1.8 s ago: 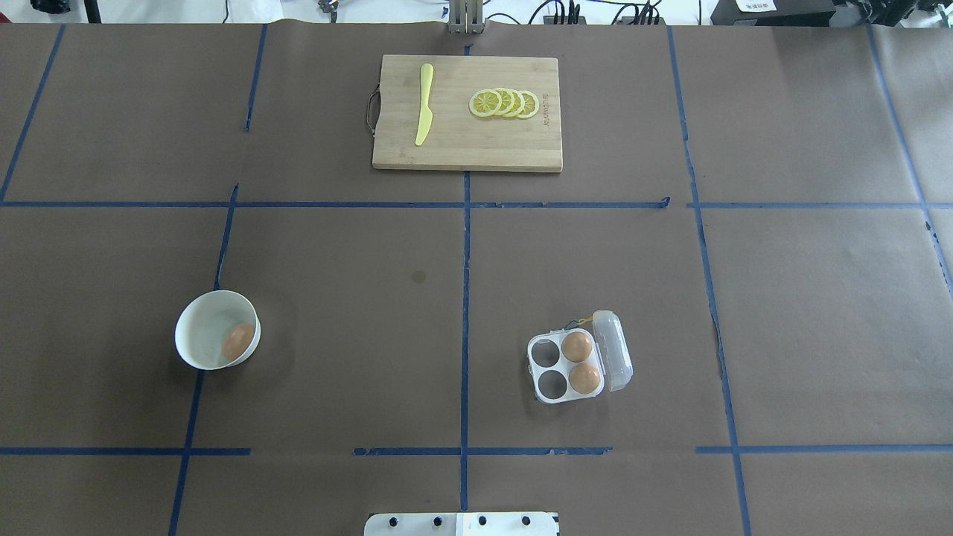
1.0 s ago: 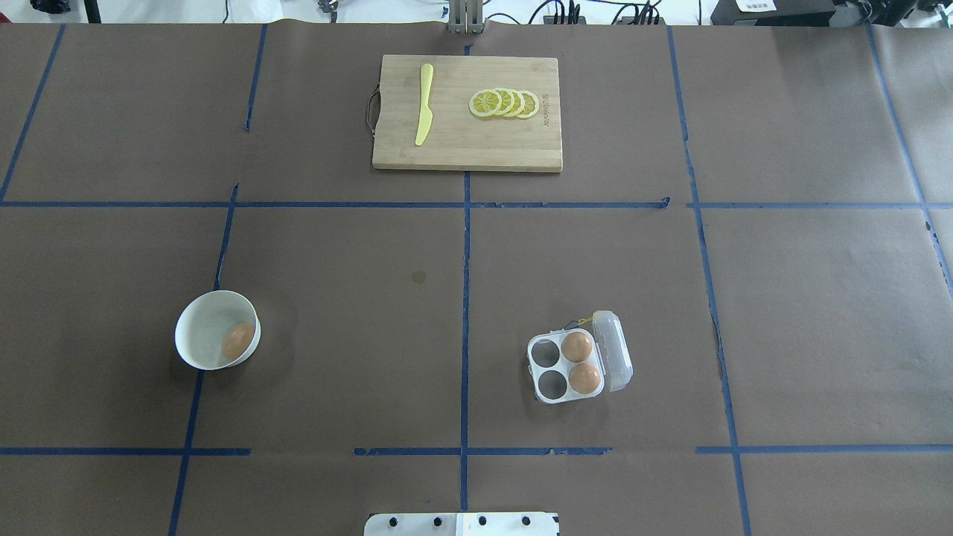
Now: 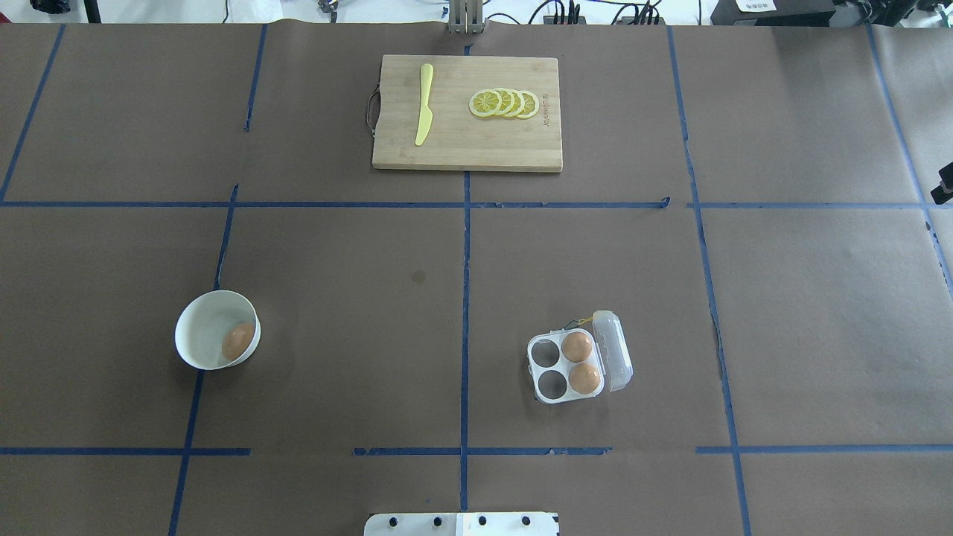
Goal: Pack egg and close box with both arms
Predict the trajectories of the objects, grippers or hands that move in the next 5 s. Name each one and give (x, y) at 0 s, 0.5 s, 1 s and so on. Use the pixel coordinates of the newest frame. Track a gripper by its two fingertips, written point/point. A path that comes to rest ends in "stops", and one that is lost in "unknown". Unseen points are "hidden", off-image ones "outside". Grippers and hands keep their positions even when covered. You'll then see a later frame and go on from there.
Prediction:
robot's left gripper: outside outside (43, 156)/(80, 173) (151, 239)/(192, 235) (186, 288)/(226, 283) (212, 325)/(248, 325) (218, 328)/(248, 333) (214, 326)/(244, 333) (218, 326)/(248, 334) stops

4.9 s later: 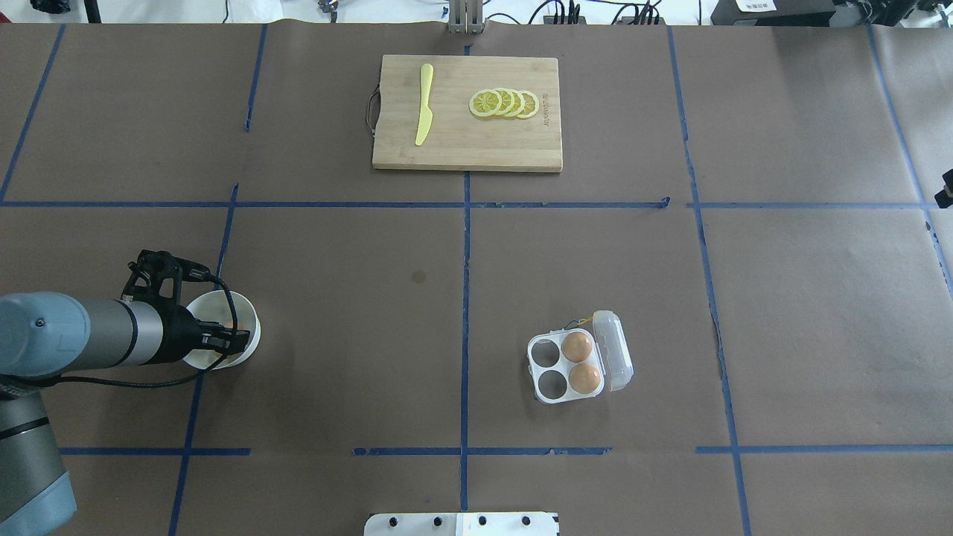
brown egg: (237, 341) (229, 309) (222, 277) (280, 235) (390, 205) (478, 268) (540, 322) (560, 347) (561, 357) (556, 373) (552, 387)
robot's left gripper: (222, 327)/(249, 335) (219, 323)/(244, 330) (206, 267)/(231, 277) (284, 215)/(305, 234) (391, 187)/(410, 210) (483, 260)/(501, 286) (549, 311)/(568, 337) (563, 330)/(582, 357) (565, 340)/(583, 367) (555, 334)/(587, 384) (550, 313)/(585, 367)

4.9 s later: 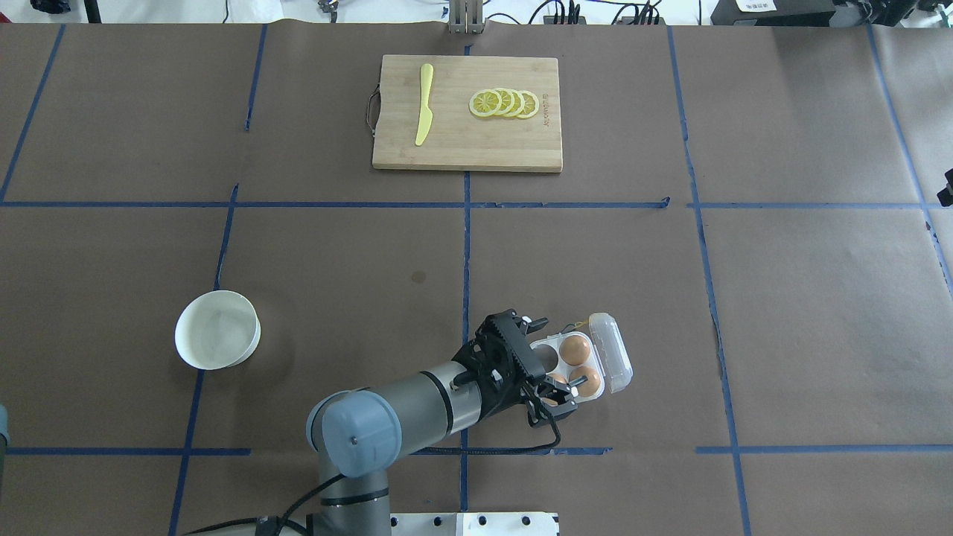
robot's left gripper: (552, 322)/(587, 376) (497, 235)/(528, 285) (325, 123)/(367, 162) (83, 68)/(141, 99) outside outside outside outside stops
robot's right gripper: outside (952, 185)/outside (934, 139)/outside (924, 128)/outside (858, 134)/(918, 125) (754, 184)/(811, 173) (670, 270)/(703, 264) (640, 341)/(644, 340) (627, 353)/(632, 353) (602, 349)/(611, 347) (614, 327)/(623, 326)

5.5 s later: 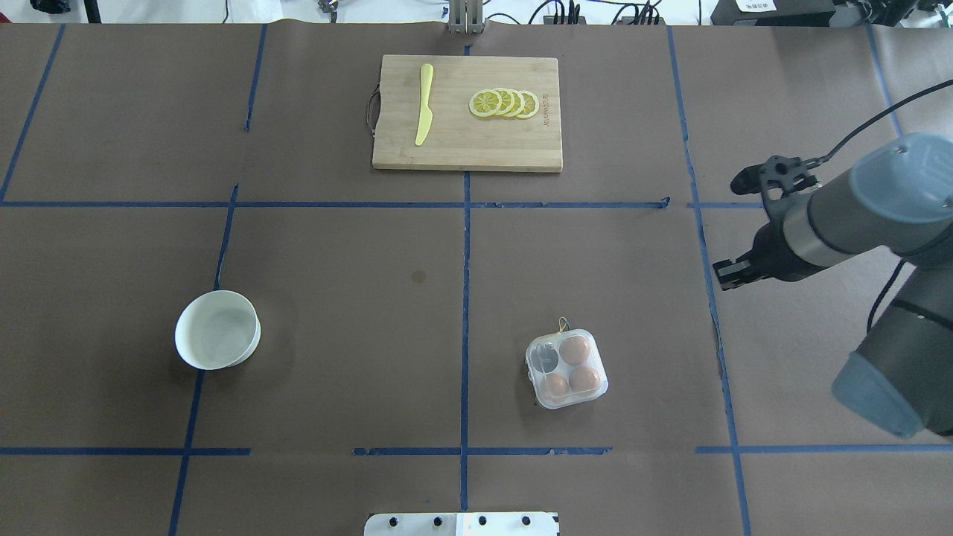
robot's right gripper: (735, 280)/(743, 278) (940, 218)/outside outside outside outside outside outside stops

